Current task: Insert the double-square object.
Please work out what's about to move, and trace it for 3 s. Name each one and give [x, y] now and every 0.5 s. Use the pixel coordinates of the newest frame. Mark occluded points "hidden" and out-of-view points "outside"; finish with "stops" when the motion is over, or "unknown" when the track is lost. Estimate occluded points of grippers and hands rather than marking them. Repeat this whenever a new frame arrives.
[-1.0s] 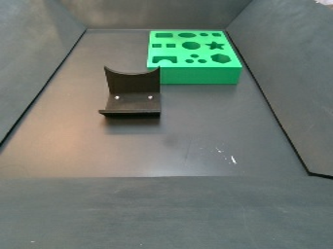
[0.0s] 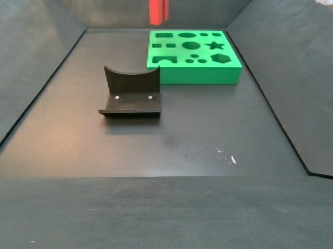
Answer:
red double-square peg: [159, 4] [158, 6] [161, 8] [163, 12] [163, 17] [163, 22] [163, 25]

